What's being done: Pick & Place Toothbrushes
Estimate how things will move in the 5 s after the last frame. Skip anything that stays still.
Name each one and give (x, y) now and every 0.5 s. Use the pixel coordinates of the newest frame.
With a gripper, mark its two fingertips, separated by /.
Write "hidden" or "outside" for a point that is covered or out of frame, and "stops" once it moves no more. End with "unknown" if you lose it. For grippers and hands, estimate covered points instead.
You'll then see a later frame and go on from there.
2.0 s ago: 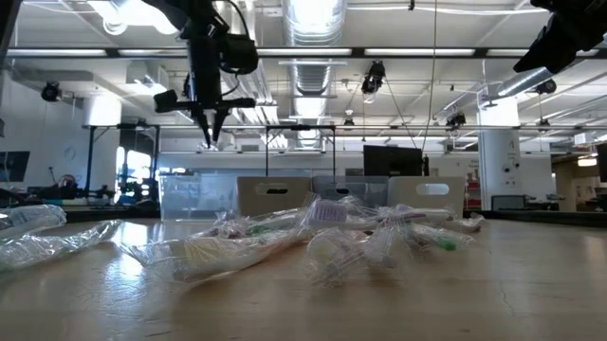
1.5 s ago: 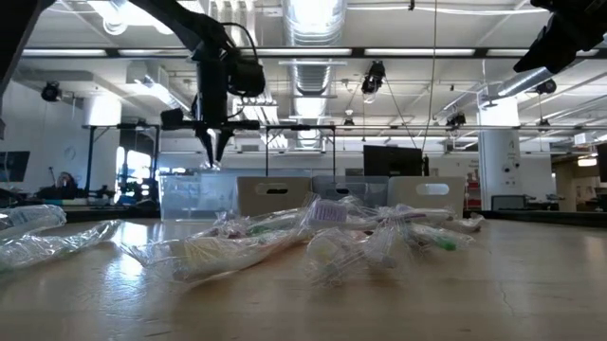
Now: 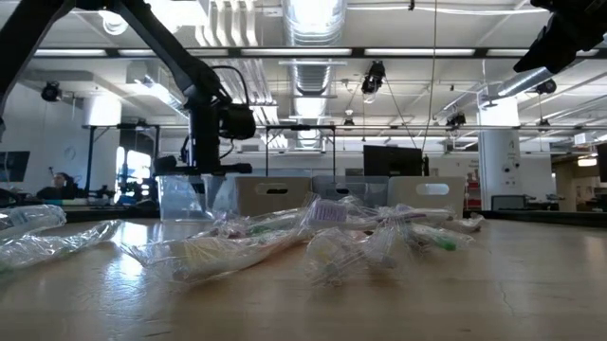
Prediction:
robot's left gripper: (203, 209)/(206, 209) (206, 210)/(209, 210) (211, 196)/(220, 194) (215, 133)/(222, 130) (230, 74)/(236, 69) (237, 37)/(241, 31) outside outside outside outside (176, 14)/(176, 12)
robot's right gripper: (515, 72)/(515, 72) (515, 72)/(515, 72) (515, 72)/(515, 72) (515, 72)/(515, 72) (515, 72)/(515, 72) (515, 72)/(515, 72) (515, 72)/(515, 72) (515, 72)/(515, 72) (515, 72)/(515, 72) (509, 65)/(509, 65) outside

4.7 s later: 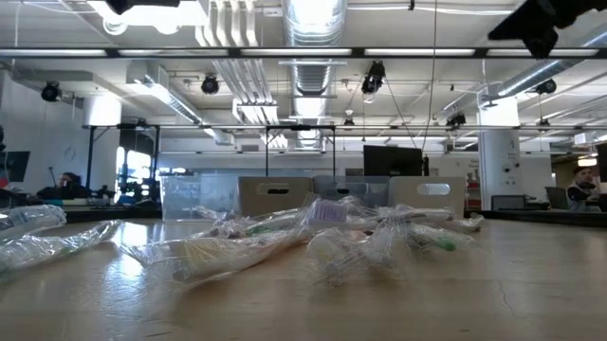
robot's right gripper: (487, 39)/(487, 39) outside outside outside outside outside outside (348, 87)/(353, 90) (310, 148)/(323, 152) (315, 192)/(329, 191) (339, 208)/(351, 203)

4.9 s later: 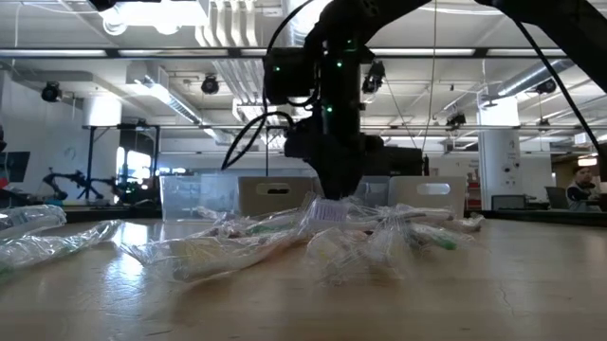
wrapped green and white toothbrush: (300, 218) (305, 218) (311, 218) (314, 217) (316, 196) (319, 138) (342, 106) (376, 100) (401, 110) (409, 142) (408, 160)
robot's right gripper: (334, 206)/(347, 201) (340, 225)/(349, 221) (338, 228)/(347, 224) (342, 229)/(345, 227) (337, 208)/(338, 208) (326, 139)/(327, 139) (354, 93)/(355, 94) (392, 89)/(393, 89) (412, 113)/(413, 113) (418, 147)/(419, 147) (417, 164)/(418, 164)

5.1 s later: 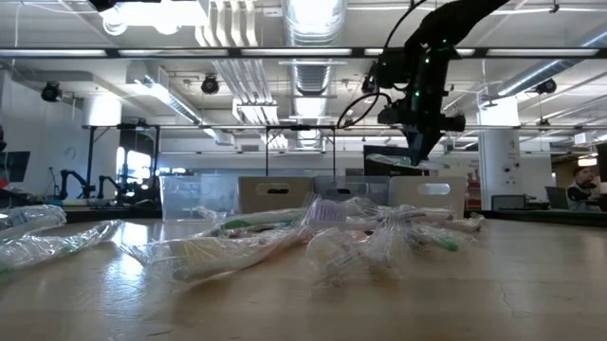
wrapped green and white toothbrush: (407, 163) (408, 183) hidden hidden hidden hidden hidden hidden hidden hidden hidden
robot's right gripper: (415, 165)/(416, 165) (418, 184)/(419, 184) (420, 203)/(421, 203) (419, 212)/(421, 211) (412, 207)/(420, 206) (399, 183)/(409, 182) (399, 155)/(407, 155) (402, 100)/(405, 101) (421, 40)/(422, 41) (436, 3)/(436, 3) outside

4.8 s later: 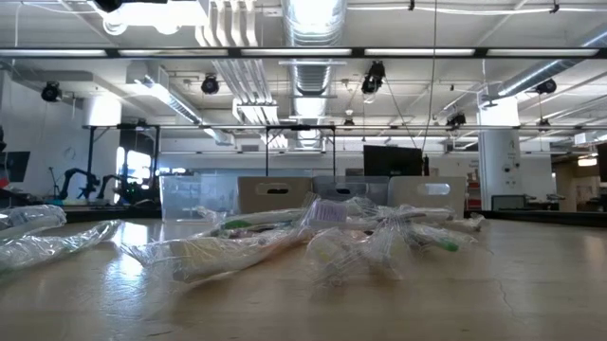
robot's left gripper: (183, 16)/(183, 14) (185, 20)/(186, 17) (186, 20)/(187, 18) (195, 19)/(197, 9) (192, 4)/outside (207, 2)/outside (249, 4)/outside (249, 20)/(264, 14) (233, 30)/(251, 23) (227, 30)/(245, 21) (226, 25)/(240, 15)
robot's right gripper: outside (463, 21)/(463, 21) (479, 37)/(479, 37) (481, 59)/(481, 59) (484, 75)/(484, 75) (486, 88)/(486, 88) stops

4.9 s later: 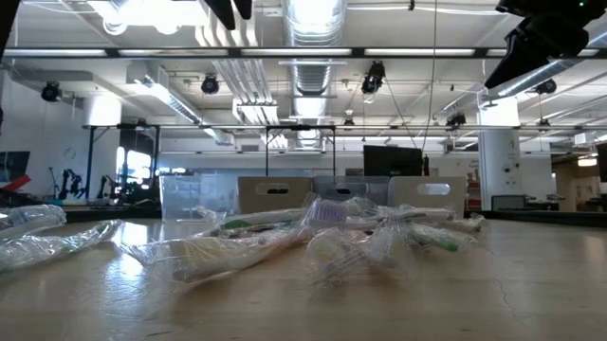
wrapped toothbrush with barcode label: (21, 221) (21, 221) (21, 221) (21, 221) (21, 221) (21, 221) (21, 221) (20, 221) (21, 221) (30, 168) (201, 72)
robot's left gripper: (227, 28)/(242, 19) (220, 13)/(233, 1) outside outside outside outside outside outside outside outside (204, 59)/(207, 55)

